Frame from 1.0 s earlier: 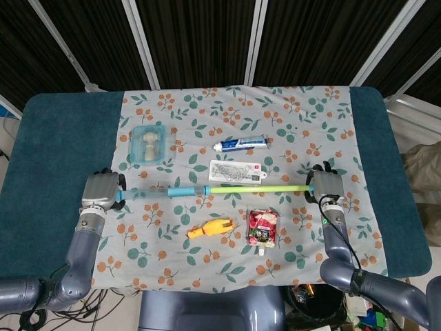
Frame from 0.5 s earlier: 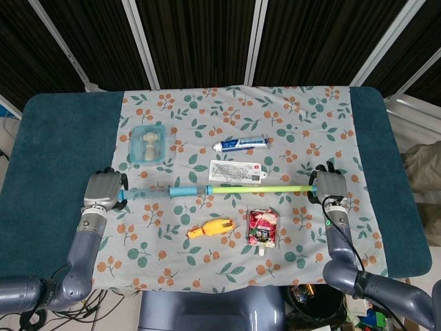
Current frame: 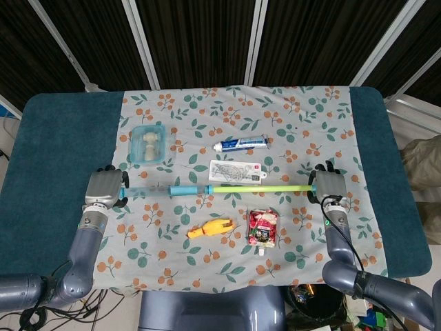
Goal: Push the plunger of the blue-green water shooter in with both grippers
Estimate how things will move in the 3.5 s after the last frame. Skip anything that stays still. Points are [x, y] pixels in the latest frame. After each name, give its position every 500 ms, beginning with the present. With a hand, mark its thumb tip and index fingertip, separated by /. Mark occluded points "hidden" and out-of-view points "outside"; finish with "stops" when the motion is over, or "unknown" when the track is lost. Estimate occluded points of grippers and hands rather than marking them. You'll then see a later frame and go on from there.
blue-green water shooter: [220, 190] [222, 190] [222, 193] [222, 196] [224, 197] [227, 198] stops
left robot hand: [126, 199]/[127, 186] [134, 200]/[135, 187] [148, 202]/[149, 189] [158, 203]/[160, 190] [165, 204]/[166, 191] [170, 205]/[171, 192] [158, 211]/[162, 178] [131, 212]/[134, 168]
right robot hand: [309, 192]/[310, 182] [304, 193]/[305, 182] [289, 196]/[289, 185] [278, 200]/[277, 189] [277, 200]/[276, 190] [276, 201]/[276, 190] [283, 208]/[281, 168] [320, 213]/[320, 168]

